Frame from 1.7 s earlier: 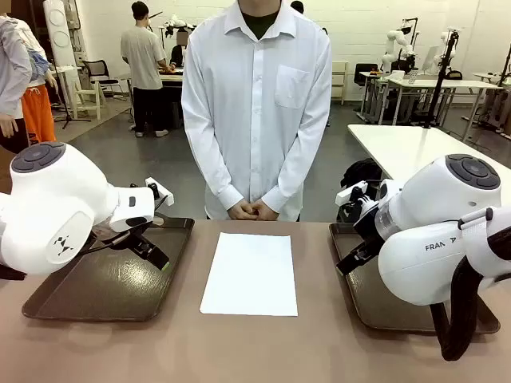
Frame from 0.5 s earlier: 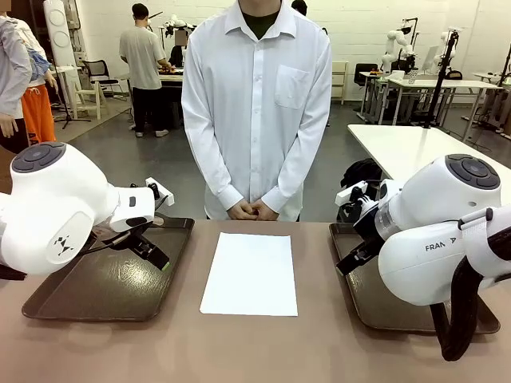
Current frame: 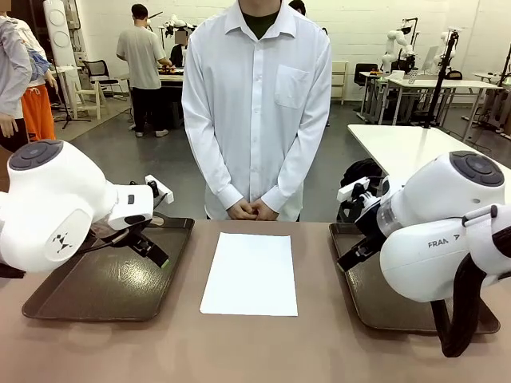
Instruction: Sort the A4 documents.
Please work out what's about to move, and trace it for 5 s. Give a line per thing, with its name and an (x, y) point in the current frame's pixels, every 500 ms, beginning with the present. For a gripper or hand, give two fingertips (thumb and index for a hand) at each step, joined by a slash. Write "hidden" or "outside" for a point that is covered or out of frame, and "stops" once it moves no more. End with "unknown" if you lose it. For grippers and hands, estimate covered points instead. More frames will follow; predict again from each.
white A4 sheet: (252, 274) (252, 274) (252, 274) (252, 274) (252, 274) (252, 274) (252, 274) (251, 274) (251, 272) (254, 243) (255, 233)
hand on the left: (253, 211)/(256, 217) (253, 211)/(256, 217) (253, 211)/(256, 217) (253, 211)/(256, 217) (252, 211)/(255, 217) (252, 210)/(255, 216) (235, 210)/(229, 215) (225, 237)/(214, 239) (219, 234)/(212, 234) (220, 221)/(213, 223) (222, 215)/(215, 218)
hand on the right: (252, 207)/(252, 218) (252, 207)/(252, 218) (252, 207)/(252, 218) (252, 207)/(252, 218) (251, 207)/(252, 218) (250, 205)/(253, 218) (277, 206)/(281, 216) (284, 237)/(293, 243) (284, 236)/(292, 243) (288, 223)/(293, 231) (290, 217)/(295, 224)
robot's left gripper: (164, 264)/(139, 245) (146, 222)/(128, 205) (90, 187)/(72, 170) (90, 190)/(74, 173) stops
robot's right gripper: (368, 249)/(341, 266) (394, 215)/(367, 225) (440, 186)/(414, 194) (451, 180)/(429, 186) (458, 189)/(436, 194) stops

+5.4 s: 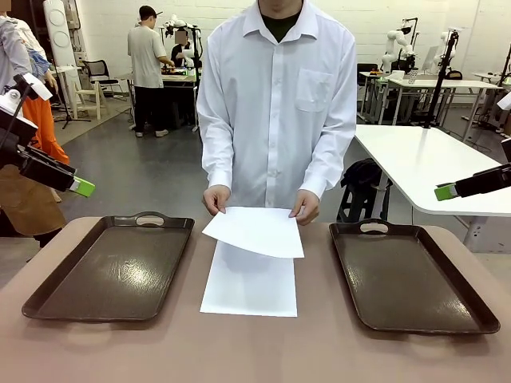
white A4 sheet: (256, 230) (248, 215) (252, 213) (258, 215) (257, 211) (257, 207) stops
hand on the left: (224, 212)/(216, 215) (220, 203)/(215, 208) (196, 199)/(183, 212) (168, 197)/(144, 219) (170, 196)/(146, 216) stops
hand on the right: (291, 215)/(297, 220) (285, 209)/(294, 213) (286, 206)/(296, 209) (287, 204)/(299, 206) (289, 201)/(300, 203) (290, 197)/(302, 200) (290, 195)/(302, 199) stops
robot's left gripper: (91, 191)/(74, 175) (91, 191)/(74, 175) (91, 191)/(74, 175) (91, 191)/(74, 175) (97, 195)/(81, 181) (154, 197)/(138, 198) (177, 190)/(163, 202) (195, 184)/(184, 203) (211, 187)/(202, 211) (226, 187)/(219, 214) (234, 189)/(230, 215)

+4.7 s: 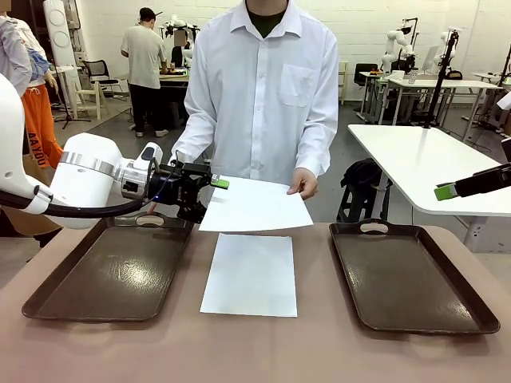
white A4 sheet: (255, 206) (256, 205) (256, 205) (255, 205) (254, 217) (238, 226) (238, 226) (225, 239) (179, 243) (150, 245) (133, 251)
hand on the right: (287, 193)/(300, 196) (288, 192)/(301, 195) (289, 191)/(302, 195) (290, 191)/(302, 195) (296, 191)/(301, 197) (293, 200)/(298, 203) (304, 214)/(308, 217) (301, 219)/(306, 222) stops
robot's left gripper: (229, 188)/(224, 216) (235, 192)/(232, 212) (237, 199)/(236, 205) (236, 201)/(236, 201) (234, 205)/(234, 205) (234, 204)/(234, 204) (234, 204)/(234, 204) (224, 217)/(223, 217) (172, 217)/(172, 217) (142, 224)/(142, 224) (121, 226)/(121, 227)

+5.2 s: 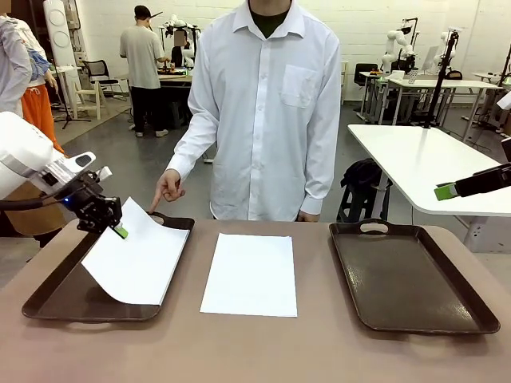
white A4 sheet: (136, 259) (129, 259) (125, 260) stops
hand on the left: (173, 195)/(150, 213) (174, 195)/(151, 213) (176, 191)/(152, 211) (210, 209)/(205, 213) (213, 214)/(207, 218) stops
robot's left gripper: (125, 236)/(124, 236) (114, 244)/(113, 244) (110, 246)/(110, 246) (116, 245)/(100, 249) (114, 243)/(88, 247) (117, 241)/(86, 247) (121, 241)/(90, 249) (119, 241)/(88, 248) (119, 241)/(88, 248) (119, 241)/(88, 248) (92, 206)/(60, 209)

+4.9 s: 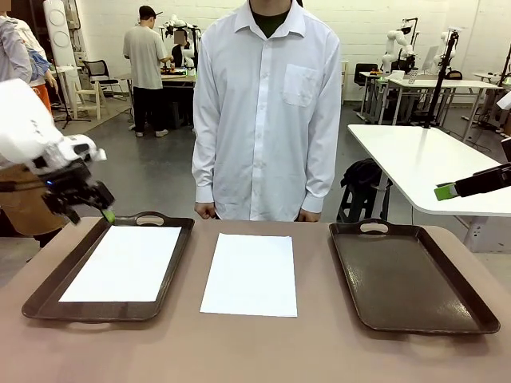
white A4 sheet: (252, 274) (252, 274) (252, 274) (252, 274) (252, 274) (252, 274) (252, 275) (249, 273) (241, 227) (236, 199) (234, 195)
hand on the left: (213, 215)/(208, 219) (212, 215)/(207, 219) (212, 216)/(207, 219) (213, 216)/(207, 219) (214, 214)/(208, 219) (219, 211)/(207, 215) (228, 239)/(216, 239) (219, 231)/(214, 234) (200, 199)/(200, 207) (202, 182)/(198, 187) (200, 181)/(193, 187)
hand on the right: (299, 219)/(305, 221) (299, 219)/(305, 221) (299, 219)/(305, 221) (299, 219)/(305, 221) (296, 219)/(303, 221) (301, 214)/(311, 217) (287, 236)/(299, 246) (287, 231)/(297, 239) (272, 205)/(275, 215) (264, 182)/(272, 186) (269, 180)/(277, 184)
robot's left gripper: (106, 217)/(75, 220) (61, 170)/(35, 169) (84, 175)/(73, 169) (89, 176)/(80, 169) stops

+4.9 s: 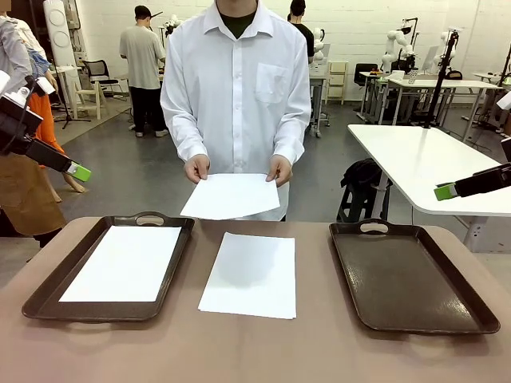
white A4 sheet: (232, 195) (241, 193) (247, 191) (252, 191) (257, 191) stops
hand on the left: (204, 178)/(199, 184) (183, 192)/(167, 203) (168, 198)/(145, 212) (163, 199)/(138, 213) (167, 197)/(143, 212) (167, 196)/(143, 210) (167, 195)/(144, 208) (168, 195)/(146, 208) stops
hand on the right: (267, 180)/(275, 185) (274, 177)/(283, 182) (279, 176)/(289, 180) (285, 176)/(294, 179) (290, 176)/(300, 180) stops
robot's left gripper: (88, 177)/(78, 169) (88, 177)/(78, 169) (88, 177)/(78, 169) (88, 177)/(78, 169) (95, 179)/(86, 173) (141, 170)/(134, 182) (175, 175)/(167, 194) (200, 178)/(191, 198) (219, 172)/(212, 195) (235, 176)/(228, 202) (243, 177)/(239, 201)

